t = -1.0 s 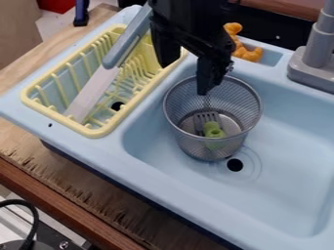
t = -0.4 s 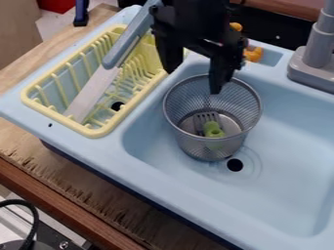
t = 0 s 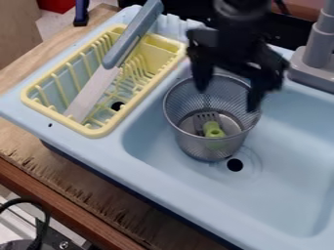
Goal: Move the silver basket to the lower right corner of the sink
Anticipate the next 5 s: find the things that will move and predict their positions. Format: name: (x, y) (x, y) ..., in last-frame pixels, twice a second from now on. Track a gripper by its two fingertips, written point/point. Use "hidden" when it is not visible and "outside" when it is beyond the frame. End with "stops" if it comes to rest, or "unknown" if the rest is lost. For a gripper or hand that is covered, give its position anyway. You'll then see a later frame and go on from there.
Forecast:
silver mesh basket: (212, 116) (212, 116) (212, 116) (212, 115) (218, 121) (234, 141) (267, 161) (265, 166) (264, 168) (262, 170) (261, 172)
green-handled spatula: (210, 129) (210, 129) (210, 129) (211, 129) (219, 133) (234, 152) (267, 174) (264, 179) (261, 182) (258, 185) (255, 188)
black robot gripper: (201, 92)/(251, 112) (216, 99)/(266, 119) (228, 116)/(277, 137) (236, 129)/(258, 138) (250, 139)/(262, 146) (269, 158)/(283, 166) (308, 181)/(324, 187) (305, 178)/(323, 183) (284, 152)/(316, 161) (263, 127)/(310, 138) (242, 101)/(303, 115)

